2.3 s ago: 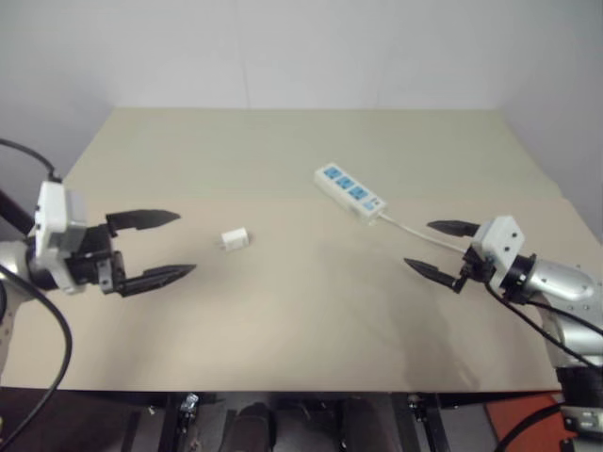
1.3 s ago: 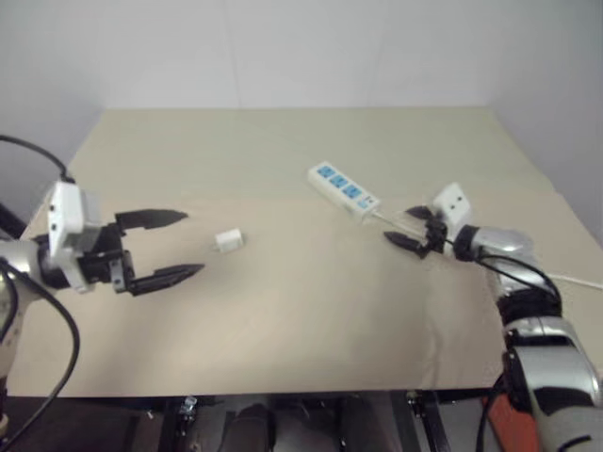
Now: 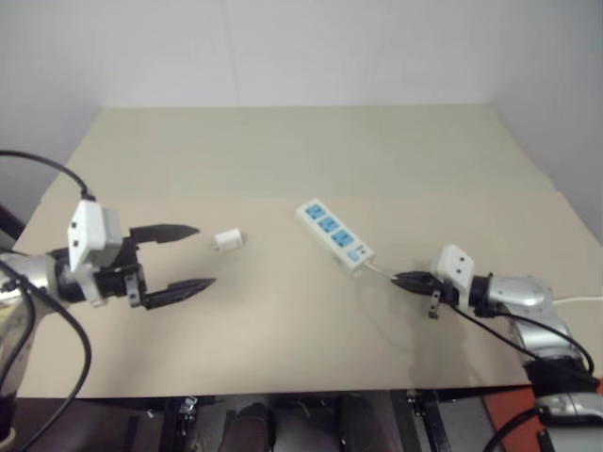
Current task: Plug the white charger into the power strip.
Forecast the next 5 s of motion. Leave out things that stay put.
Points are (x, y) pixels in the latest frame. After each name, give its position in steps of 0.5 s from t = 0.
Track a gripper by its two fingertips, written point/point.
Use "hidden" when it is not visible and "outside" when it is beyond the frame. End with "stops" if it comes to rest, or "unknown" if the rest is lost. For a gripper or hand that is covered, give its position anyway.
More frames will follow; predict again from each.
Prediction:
white power strip with blue sockets: (335, 236) (338, 238) (338, 238) (337, 238) (335, 239) (333, 239) (331, 241) (308, 271) (284, 301) (281, 306) (282, 305)
left gripper: (200, 231)/(216, 279) (209, 226)/(224, 275) (216, 222)/(228, 272) (213, 225)/(226, 273) (211, 226)/(225, 274) (209, 225)/(224, 273) (208, 225)/(223, 273) (222, 228)/(219, 249) (236, 231)/(216, 224) (239, 245)/(216, 227) (244, 253)/(221, 233)
right gripper: (394, 275)/(390, 281) (392, 259)/(375, 278) (380, 245)/(352, 265) (371, 246)/(342, 263) (367, 247)/(338, 262) (364, 247)/(335, 260) (361, 248)/(331, 262) (339, 265)/(321, 290) (317, 283)/(312, 318) (314, 288)/(311, 325) (313, 288)/(309, 326)

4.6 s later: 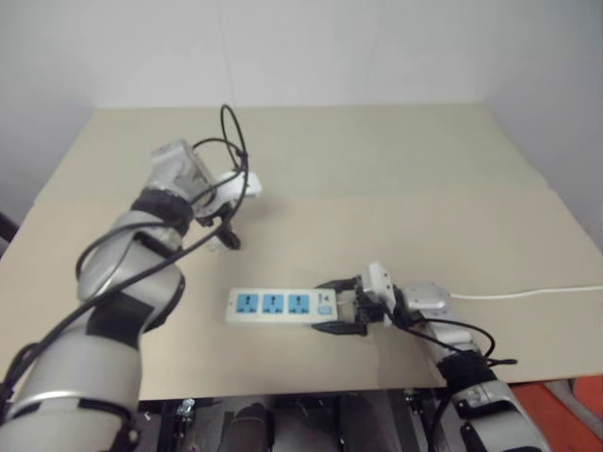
white charger: (223, 242) (223, 242) (226, 240) (242, 238) (257, 236) (282, 247) (286, 274) (294, 288) (301, 300) (304, 304) (303, 309)
left gripper: (238, 249)/(216, 229) (245, 254)/(222, 234) (245, 251)/(231, 239) (260, 235)/(254, 233) (275, 219)/(278, 227) (295, 223)/(299, 235) (299, 250)/(298, 264) (308, 268)/(307, 281) (316, 283)/(315, 297) (318, 286)/(318, 300) (316, 292)/(317, 307)

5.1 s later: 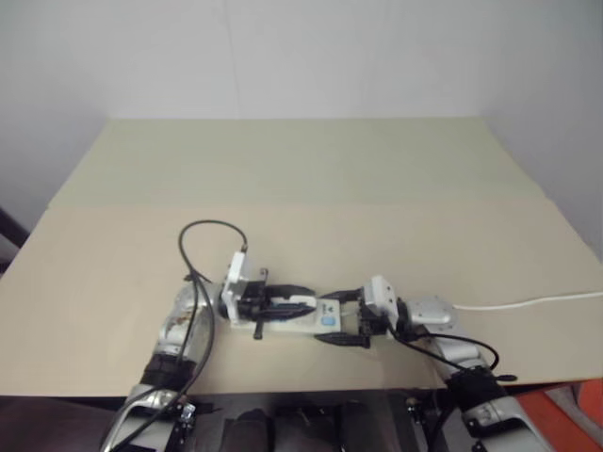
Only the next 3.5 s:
left gripper: (316, 293)/(317, 309) (317, 296)/(318, 313) (317, 298)/(318, 315) (315, 284)/(316, 331) (255, 246)/(262, 287) (198, 263)/(212, 299) (166, 270)/(183, 306) (175, 267)/(193, 304)
right gripper: (318, 299)/(314, 336) (318, 299)/(314, 337) (318, 300)/(314, 338) (318, 300)/(314, 338) (318, 300)/(313, 339) (341, 298)/(337, 342) (419, 291)/(421, 338) (423, 296)/(425, 343)

